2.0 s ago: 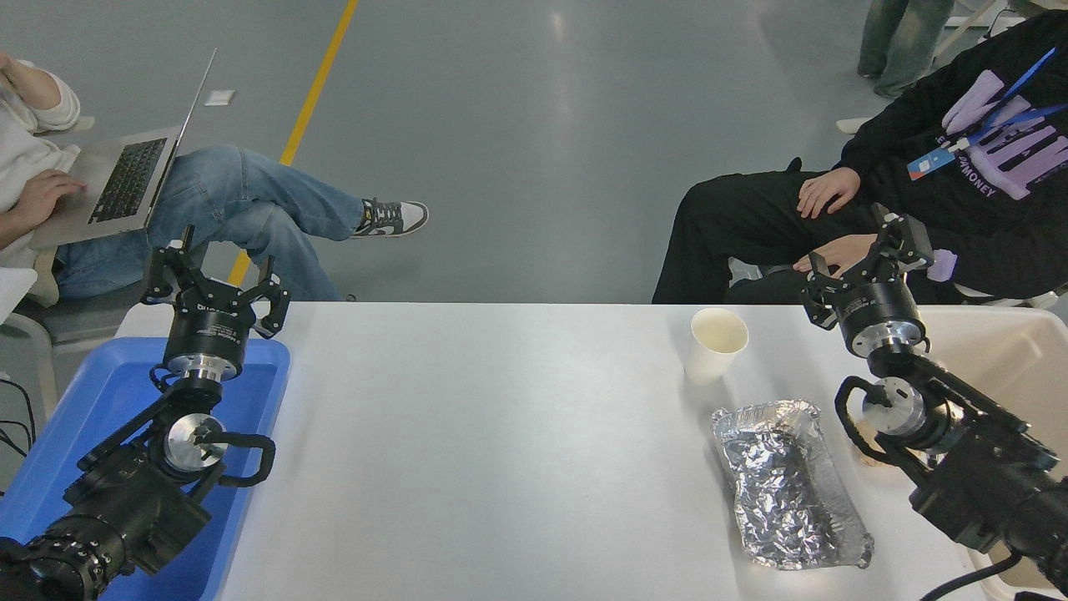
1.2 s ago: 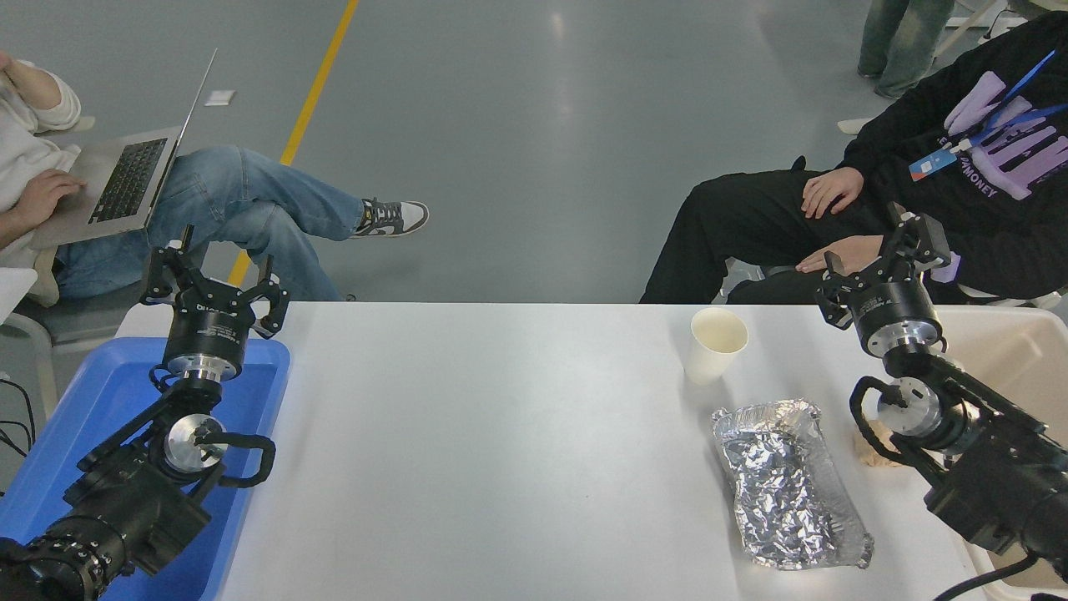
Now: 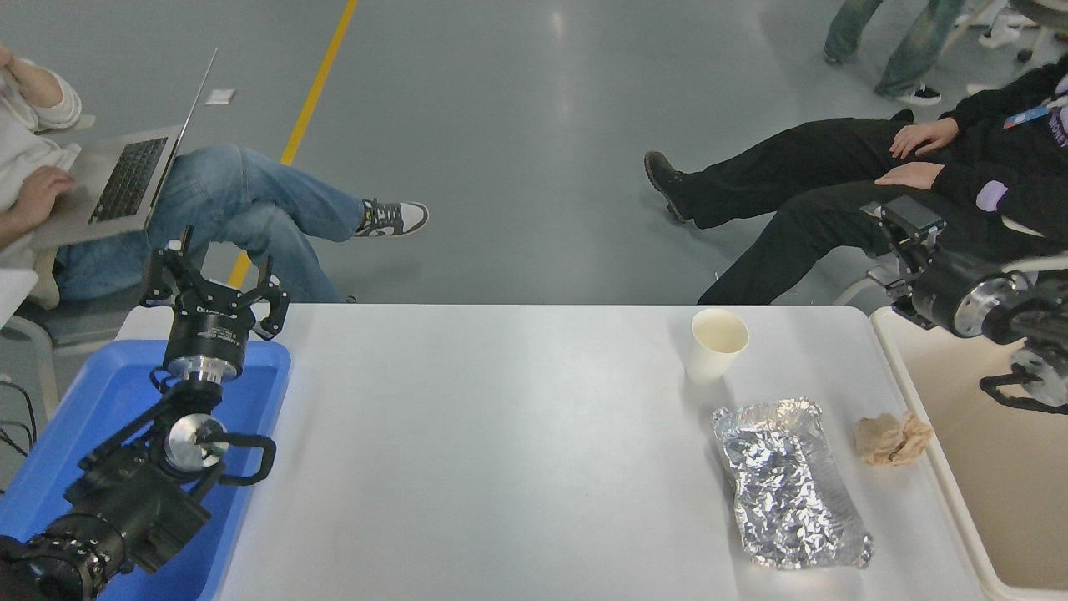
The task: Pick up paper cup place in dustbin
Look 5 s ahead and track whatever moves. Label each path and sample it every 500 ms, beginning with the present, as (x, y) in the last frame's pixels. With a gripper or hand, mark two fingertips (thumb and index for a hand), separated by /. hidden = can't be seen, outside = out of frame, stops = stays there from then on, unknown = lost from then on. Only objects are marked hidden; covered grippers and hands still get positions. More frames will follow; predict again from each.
white paper cup: (716, 344) (716, 344) (716, 344) (716, 344) (716, 344) (716, 344) (716, 344) (716, 344) (714, 344) (710, 344) (737, 321)
laptop user's left hand: (5, 62)/(0, 47) (5, 62)/(0, 47) (5, 62)/(0, 47) (5, 62)/(0, 47) (5, 62)/(0, 47) (5, 62)/(0, 47) (5, 63)/(0, 48) (15, 57)/(7, 32) (128, 135)/(157, 129) (135, 140)/(165, 134) (139, 141)/(168, 135)
laptop user's right hand: (60, 170)/(78, 182) (60, 173)/(80, 186) (60, 172)/(80, 182) (58, 169)/(77, 174) (60, 172)/(78, 180) (63, 175)/(85, 187) (62, 174)/(82, 185) (62, 172)/(82, 185) (94, 174)/(120, 185) (90, 172)/(126, 188) (77, 169)/(109, 184)
black-clad person's right hand: (918, 152)/(899, 157) (977, 128)/(951, 119) (1017, 116)/(990, 106) (1050, 114)/(1028, 104) outside outside (1056, 110)/(1035, 105) stops
black-clad person's left hand: (896, 169)/(874, 182) (940, 121)/(925, 129) (982, 121)/(959, 126) (1033, 127)/(1011, 128) (1019, 122)/(997, 129) outside (1021, 125)/(996, 134) stops
robot's right gripper: (864, 213)/(875, 270) (854, 222)/(902, 266) (841, 257)/(927, 280) (795, 221)/(893, 227) (772, 224)/(868, 229) (729, 271)/(807, 281) (707, 309)/(772, 321) (710, 319)/(765, 334) (736, 336)/(743, 339) (741, 342)/(741, 342) (763, 322)/(763, 322)

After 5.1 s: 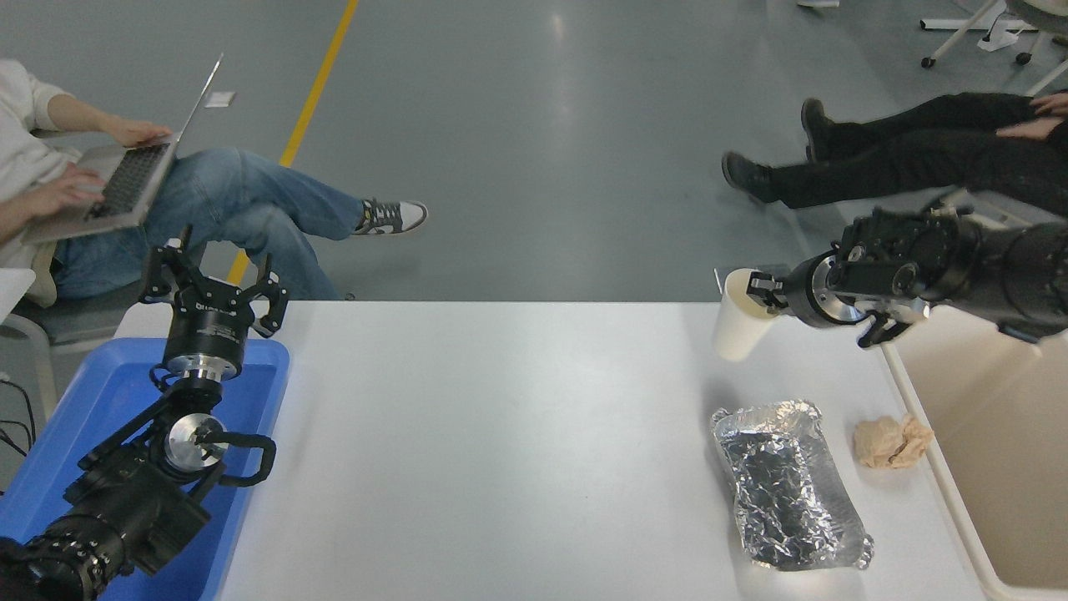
white paper cup: (746, 314) (774, 301) (787, 236) (880, 220) (993, 232) hidden hidden hidden hidden hidden hidden
black-clad person's right hand: (1056, 110)/(1035, 105) outside outside outside (996, 92)/(981, 81) (936, 92)/(923, 83) (878, 103)/(864, 94) (846, 110)/(829, 101) (814, 125)/(799, 112) (814, 142)/(798, 126) (792, 157)/(793, 139)
black-clad person's left hand: (1021, 124)/(996, 132) outside outside outside (954, 112)/(934, 117) (911, 112)/(892, 119) (876, 126)/(857, 130) (864, 143)/(843, 145) (838, 150)/(816, 153) (834, 147)/(813, 158) (1001, 40)/(980, 33)
robot's right gripper: (776, 310)/(776, 310) (817, 288)/(817, 288) (836, 207)/(836, 207) (922, 189)/(922, 189) outside outside outside outside outside outside outside

